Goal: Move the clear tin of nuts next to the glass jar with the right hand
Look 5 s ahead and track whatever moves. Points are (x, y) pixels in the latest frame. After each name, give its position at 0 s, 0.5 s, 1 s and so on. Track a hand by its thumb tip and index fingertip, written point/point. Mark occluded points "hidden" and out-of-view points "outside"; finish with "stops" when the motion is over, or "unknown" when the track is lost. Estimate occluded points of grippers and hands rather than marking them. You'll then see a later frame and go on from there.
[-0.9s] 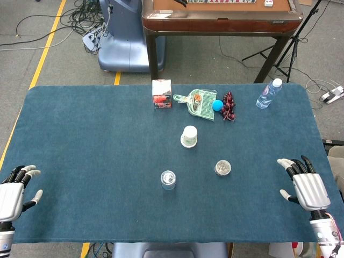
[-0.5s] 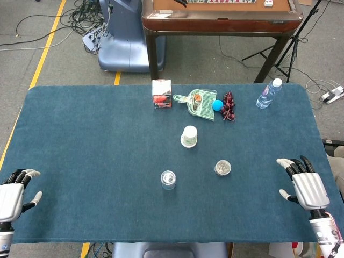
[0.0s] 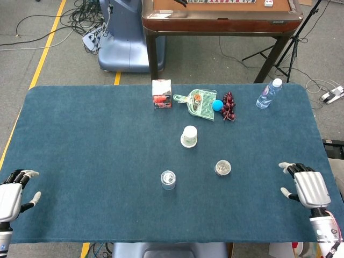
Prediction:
small round clear tin: (223, 168) (223, 168) (223, 168) (223, 168) (223, 168) (223, 168) (223, 168) (220, 167) (214, 166) (205, 164) (196, 162)
left robot hand: (39, 193)/(38, 174) (38, 195)/(37, 176) (38, 195)/(37, 178) (37, 195)/(36, 178) (36, 195)/(34, 179) (34, 195)/(32, 179) (33, 195)/(31, 180) stops
right robot hand: (282, 189)/(279, 165) (281, 190)/(281, 176) (281, 188)/(285, 182) (273, 181)/(280, 179) (259, 175)/(266, 173) (246, 171)/(252, 168) (238, 170)/(242, 167) (231, 170)/(235, 167) (223, 168)/(227, 165) (213, 167)/(216, 163) (205, 164)/(207, 161)

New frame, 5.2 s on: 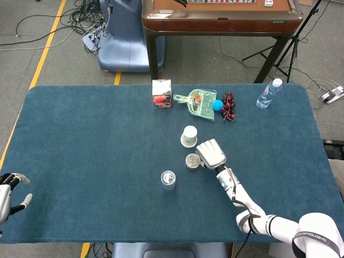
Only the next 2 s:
small round clear tin: (193, 161) (184, 160) (177, 158) stops
right robot hand: (202, 163)/(204, 160) (192, 164)/(194, 161) (185, 164)/(187, 160) (197, 167)/(196, 161) (242, 181)/(238, 163)

